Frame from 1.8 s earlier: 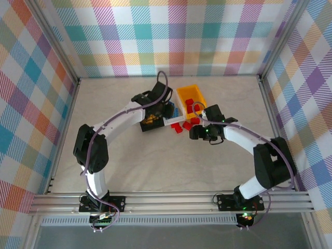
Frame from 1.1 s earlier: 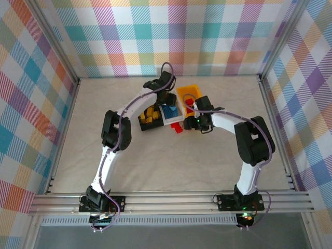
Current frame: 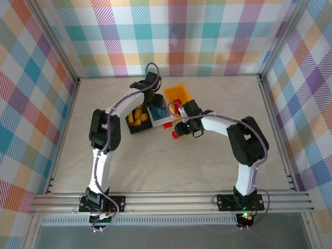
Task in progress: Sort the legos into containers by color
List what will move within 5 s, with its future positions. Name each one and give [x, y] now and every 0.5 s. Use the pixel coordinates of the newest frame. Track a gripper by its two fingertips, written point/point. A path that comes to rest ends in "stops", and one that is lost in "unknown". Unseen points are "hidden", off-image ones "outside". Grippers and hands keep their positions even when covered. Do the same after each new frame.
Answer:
robot's left gripper: [149, 102]/[158, 103] [143, 103]/[154, 103] [137, 107]/[149, 106] [135, 113]/[147, 112] [134, 115]/[146, 114] [134, 117]/[146, 116] [133, 117]/[146, 117] [132, 117]/[145, 116] [133, 120]/[145, 119] [137, 126]/[150, 125] [149, 135]/[161, 135]
robot's right gripper: [178, 132]/[185, 130] [177, 132]/[186, 129] [175, 129]/[184, 126] [173, 128]/[185, 126] [178, 126]/[185, 125] [181, 128]/[191, 126] [180, 126]/[190, 125] [182, 125]/[188, 124] [184, 128]/[189, 127] [181, 114]/[185, 113] [171, 106]/[180, 105]

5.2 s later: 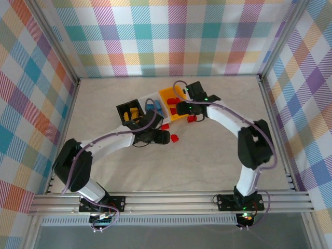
red lego brick: [175, 138] hidden hidden hidden hidden hidden hidden hidden [181, 108] stops
robot's left gripper: [155, 138]/[167, 139] [164, 142]/[178, 144] [169, 138]/[181, 139] [172, 138]/[177, 138] [170, 137]/[175, 138] [171, 110]/[177, 110] [170, 98]/[175, 98] [168, 99]/[176, 100] [167, 99]/[178, 100] [162, 97]/[175, 98] [147, 131]/[160, 132]
robot's right gripper: [180, 109]/[191, 108] [195, 119]/[206, 120] [194, 121]/[205, 122] [195, 123]/[206, 124] [195, 125]/[206, 126] [197, 127]/[208, 128] [197, 130]/[208, 132] [198, 131]/[208, 133] [198, 132]/[209, 133] [197, 129]/[209, 131] [189, 118]/[202, 117]

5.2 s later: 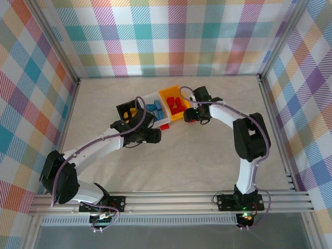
red lego brick: [164, 127] [164, 127] [164, 127] [164, 127] [164, 127] hidden hidden hidden hidden [169, 119] hidden
red lego brick: [192, 119] [192, 119] hidden hidden hidden hidden [173, 103] stops
robot's left gripper: [145, 135]/[158, 136] [144, 137]/[157, 137] [144, 137]/[157, 137] [147, 142]/[159, 142] [152, 142]/[164, 142] [157, 133]/[170, 133] [158, 128]/[170, 129] [161, 125]/[171, 125] [174, 131]/[184, 132] [139, 127]/[152, 126] [125, 130]/[139, 129]
robot's right gripper: [187, 118]/[199, 116] [187, 120]/[198, 117] [189, 119]/[196, 117] [185, 103]/[193, 102] [175, 97]/[185, 96] [182, 108]/[194, 107] [185, 117]/[196, 116] [182, 123]/[193, 123] [186, 123]/[198, 123] [170, 126]/[184, 126] [162, 123]/[175, 122]

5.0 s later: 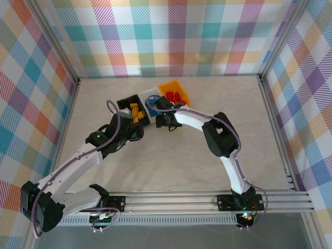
red lego brick: hidden hidden hidden hidden [178, 118] [179, 118] [179, 113] [177, 104] [176, 98] stops
robot's left gripper: [125, 130]/[139, 129] [123, 132]/[138, 130] [124, 131]/[138, 130] [124, 132]/[138, 130] [123, 132]/[137, 130] [123, 134]/[137, 131] [123, 135]/[136, 132] [118, 133]/[131, 130] [111, 126]/[128, 121] [102, 123]/[122, 118] [93, 124]/[111, 118]
robot's right gripper: [161, 123]/[175, 122] [175, 125]/[189, 124] [171, 122]/[184, 120] [174, 122]/[182, 120] [170, 117]/[179, 114] [175, 119]/[180, 117] [170, 93]/[175, 92] [170, 92]/[179, 90] [184, 88]/[195, 86] [215, 124]/[230, 123] [214, 122]/[228, 119]

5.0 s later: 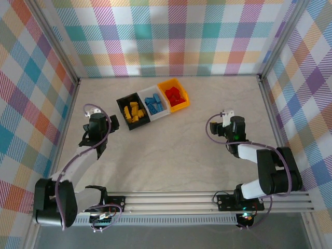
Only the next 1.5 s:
robot's left gripper: [93, 124]/[111, 118] [103, 126]/[120, 123] stops
robot's right gripper: [214, 122]/[228, 119] [215, 120]/[229, 118] [216, 122]/[232, 120] [219, 118]/[236, 118]

